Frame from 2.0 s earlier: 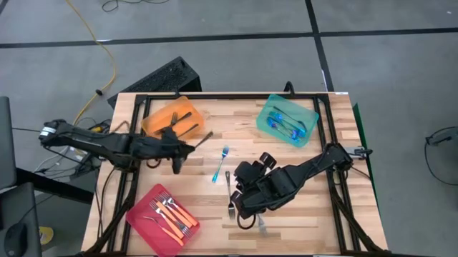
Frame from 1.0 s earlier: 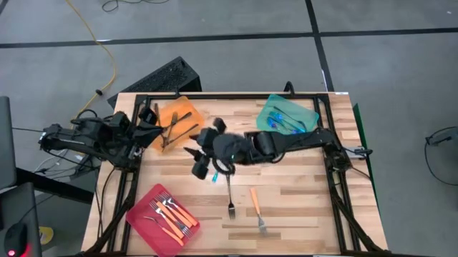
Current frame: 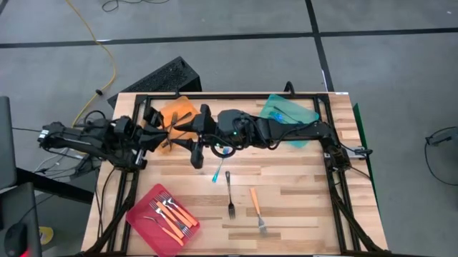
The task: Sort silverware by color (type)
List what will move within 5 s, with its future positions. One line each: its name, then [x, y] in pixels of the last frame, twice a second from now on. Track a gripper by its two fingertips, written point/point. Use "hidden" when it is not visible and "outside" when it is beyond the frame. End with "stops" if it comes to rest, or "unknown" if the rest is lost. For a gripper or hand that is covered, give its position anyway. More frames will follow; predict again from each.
black fork: [165, 131] [170, 133] [175, 134] [179, 136] [181, 137] [182, 134] [184, 121] [183, 118] [182, 114] [181, 115] [179, 124]
robot's left gripper: [165, 133]/[165, 133] [168, 134]/[168, 134] [174, 135]/[174, 135] [180, 140]/[180, 140] [179, 139]/[179, 139] [178, 126]/[178, 129] [169, 127]/[168, 130] [167, 133]/[167, 133] [168, 143]/[168, 143] [166, 148]/[166, 148] [165, 150]/[165, 150]
robot's right gripper: [171, 139]/[174, 127] [171, 143]/[174, 131] [173, 151]/[175, 139] [176, 147]/[177, 140] [177, 145]/[177, 144] [181, 139]/[181, 138] [181, 127]/[182, 126] [187, 101]/[188, 100] [182, 104]/[183, 103] [177, 111]/[177, 110] [181, 117]/[182, 116]

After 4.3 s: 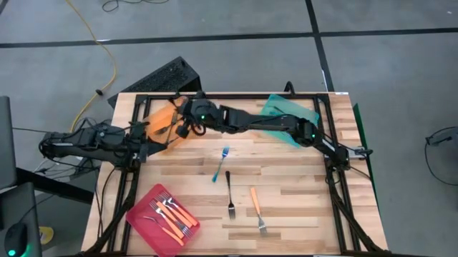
black fork: [181, 112] [180, 120] [179, 129] [177, 137] [177, 138] [177, 137] [177, 136] [177, 134] [175, 132] stops
robot's right gripper: [176, 108]/[177, 107] [179, 117]/[180, 116] [182, 117]/[183, 117] [182, 120]/[182, 119] [186, 122]/[186, 121] [183, 124]/[183, 122] [183, 124]/[182, 122] [181, 126]/[181, 124] [183, 121]/[184, 118] [183, 121]/[183, 118] [190, 104]/[191, 101]

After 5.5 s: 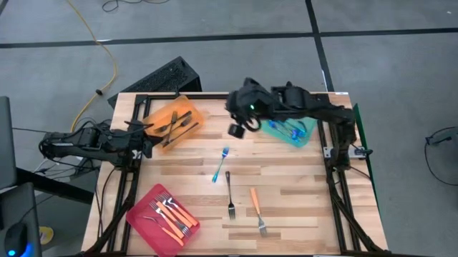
shiny blue fork: [220, 164] [220, 164] hidden [220, 164] [220, 164] [220, 164] [219, 164] [218, 163] [215, 155] [219, 146] [226, 142]
robot's right gripper: [223, 107]/[225, 103] [237, 149]/[238, 145] [216, 177]/[214, 173] [219, 169]/[215, 162] [221, 169]/[216, 163] [223, 167]/[218, 162] [222, 165]/[220, 162] [220, 164]/[220, 164] [213, 156]/[213, 156] [216, 147]/[216, 147] [225, 143]/[225, 143]

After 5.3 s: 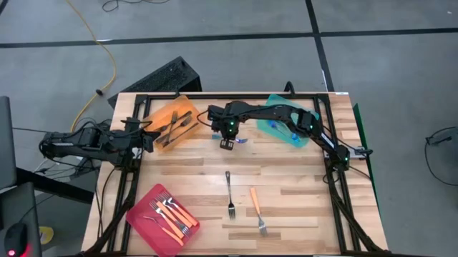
shiny blue fork: [230, 139] [237, 117] [244, 95] [253, 76] [262, 76] [272, 78] [281, 87] [283, 103] [285, 116] stops
robot's right gripper: [228, 139]/[228, 139] [227, 120]/[228, 119] [235, 93]/[235, 93] [251, 77]/[251, 77] [267, 71]/[267, 71] [270, 77]/[270, 77] [279, 83]/[279, 83] [280, 105]/[280, 105] [282, 117]/[282, 116] [287, 119]/[287, 119] [287, 119]/[287, 119]

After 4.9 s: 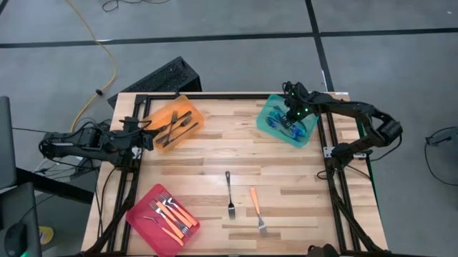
robot's right gripper: [287, 119]/[287, 118] [287, 121]/[287, 121] [287, 121]/[288, 120] [285, 122]/[289, 120] [280, 111]/[284, 108] [270, 119]/[274, 117] [261, 156]/[266, 153] [247, 197]/[253, 193] [252, 203]/[260, 198] [253, 206]/[261, 201] [253, 210]/[261, 206]

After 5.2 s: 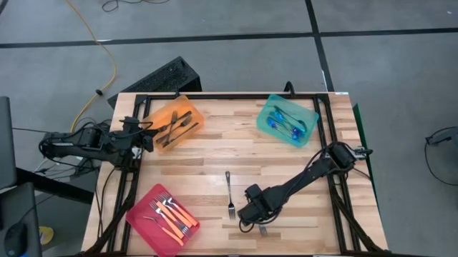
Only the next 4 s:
orange-handled fork: [258, 211] [258, 211] [258, 211] [259, 212] [260, 210] [256, 204] [245, 193] [227, 179] [206, 163]
robot's right gripper: [254, 211]/[261, 206] [255, 211]/[262, 207] [255, 213]/[262, 209] [259, 211]/[261, 210] [258, 210]/[260, 209] [256, 203]/[258, 202] [245, 191]/[247, 190] [225, 179]/[226, 177] [204, 165]/[205, 164]

